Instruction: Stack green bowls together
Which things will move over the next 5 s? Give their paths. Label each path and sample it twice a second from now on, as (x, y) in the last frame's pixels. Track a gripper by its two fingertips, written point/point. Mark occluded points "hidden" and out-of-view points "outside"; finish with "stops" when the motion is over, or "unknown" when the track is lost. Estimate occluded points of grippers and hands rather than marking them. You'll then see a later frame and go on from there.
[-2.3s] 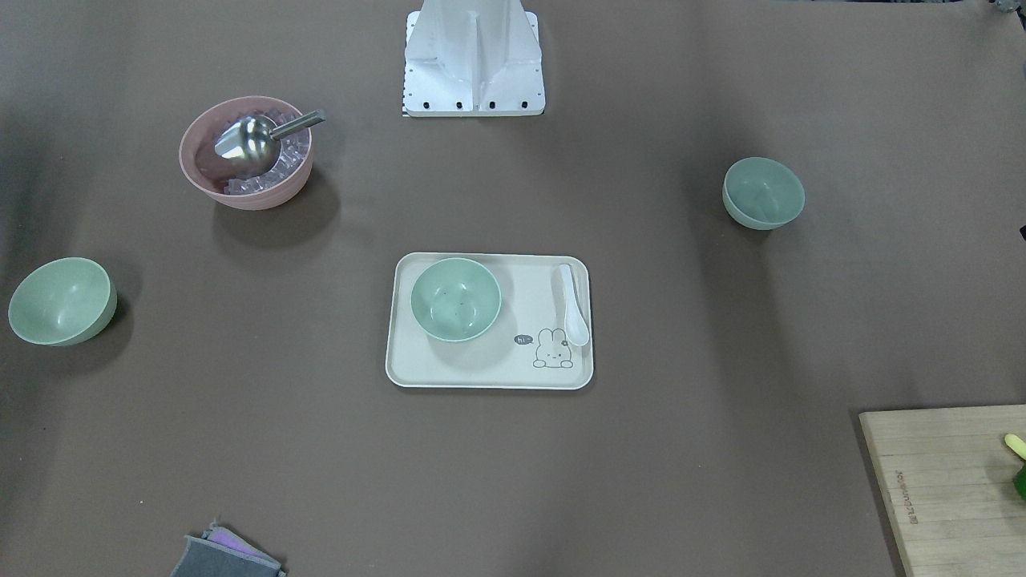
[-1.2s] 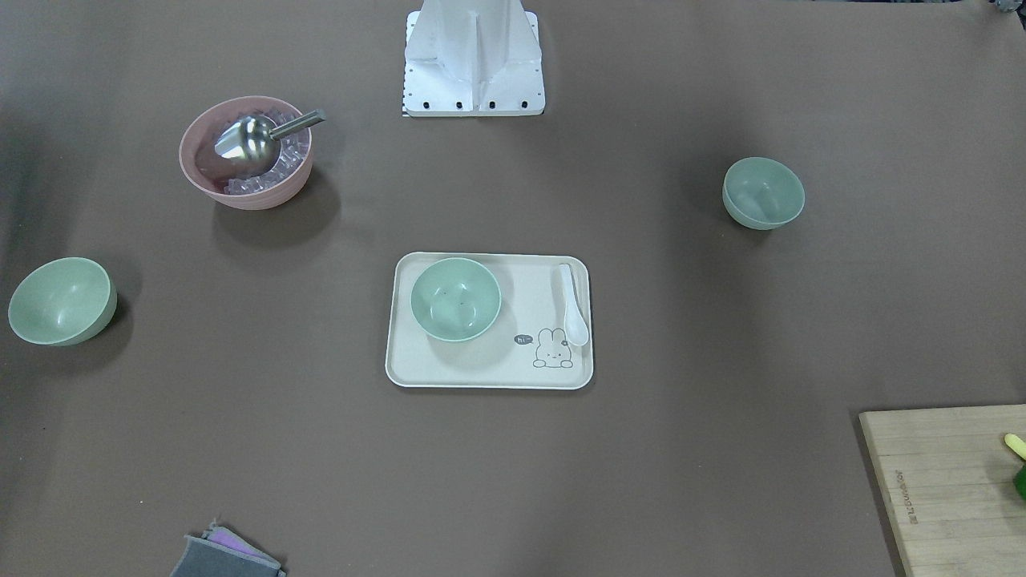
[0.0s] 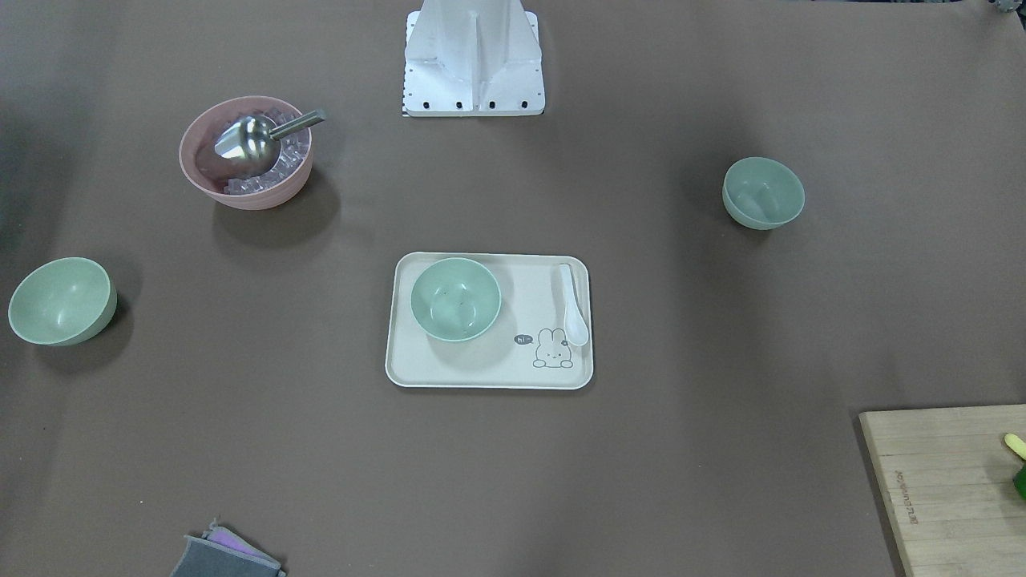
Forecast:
green bowl: (62, 301) (62, 301) (62, 301) (62, 301) (62, 301) (79, 311) (122, 338) (186, 350) (286, 338) (355, 325) (405, 311)
green bowl: (763, 192) (763, 192) (763, 192) (763, 192) (763, 192) (763, 192) (763, 192) (763, 192) (763, 192) (750, 192) (731, 190)
robot's left gripper: outside outside/(1023, 207) outside/(1020, 211) outside/(1020, 212) outside/(1020, 213) outside/(1012, 213) (969, 229)/(919, 227) (872, 223)/(825, 216) (830, 206)/(787, 196) (802, 199)/(785, 195) (785, 199)/(784, 199)
robot's right gripper: outside outside outside (28, 311)/outside (43, 312)/outside (33, 318)/(27, 319) (64, 335)/(61, 335) (145, 353)/(142, 353) (254, 334)/(251, 333) (323, 323)/(321, 323) (377, 314)/(374, 314)

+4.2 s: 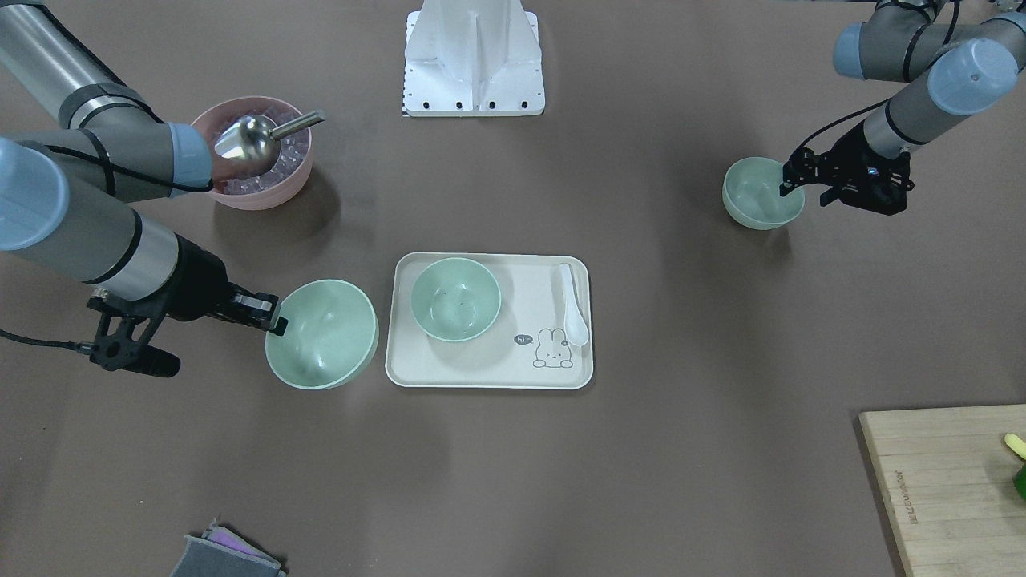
green bowl: (322, 333) (373, 320) (424, 306) (456, 296) (459, 292) (456, 294) stops
green bowl: (763, 192) (743, 191) (724, 190) (701, 192) (662, 208) (584, 245) (506, 282) (476, 282) (449, 281) (448, 285) (448, 290)
robot's left gripper: (820, 202)/(781, 192) (794, 198)/(790, 197) (773, 199)/(771, 198) (732, 202)/(730, 201) (706, 211)/(704, 210) (624, 257)/(622, 256) (550, 283)/(548, 283) (500, 271)/(497, 271) (495, 276)/(493, 276) (503, 287)/(474, 286) (561, 289)/(505, 287)
robot's right gripper: (284, 330)/(282, 329) (343, 321)/(340, 320) (394, 307)/(391, 307) (421, 291)/(418, 290) (425, 286)/(417, 285) (397, 281)/(347, 273) (267, 306)/(213, 299) (168, 314)/(111, 312) (152, 312)/(95, 312) (150, 312)/(93, 311) (120, 315)/(62, 314)

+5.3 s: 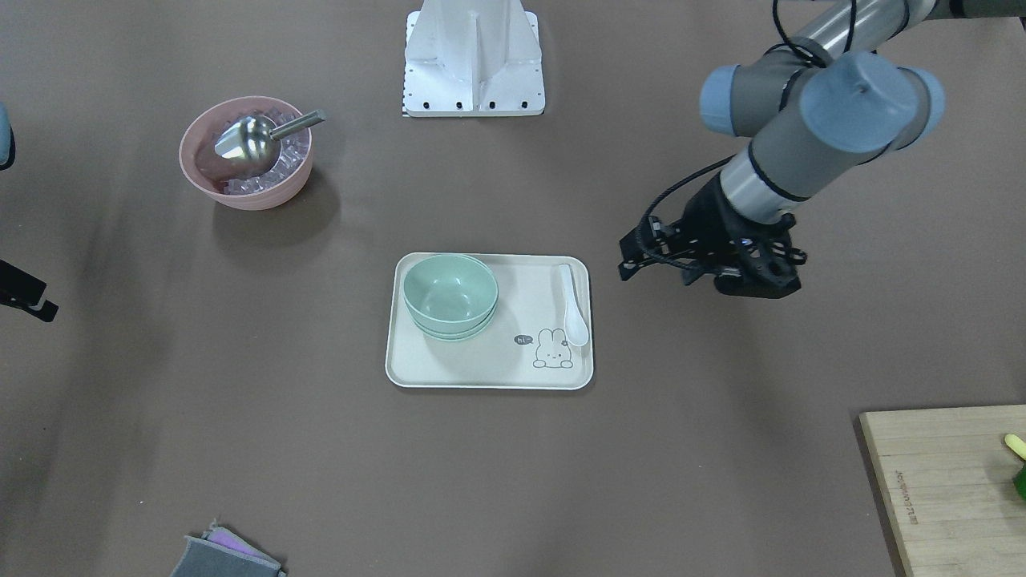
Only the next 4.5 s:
robot's left gripper: (676, 281)/(619, 276) (871, 281)/(807, 264) outside/(987, 239) outside outside outside outside stops
robot's right gripper: (55, 315)/outside outside outside outside outside outside stops

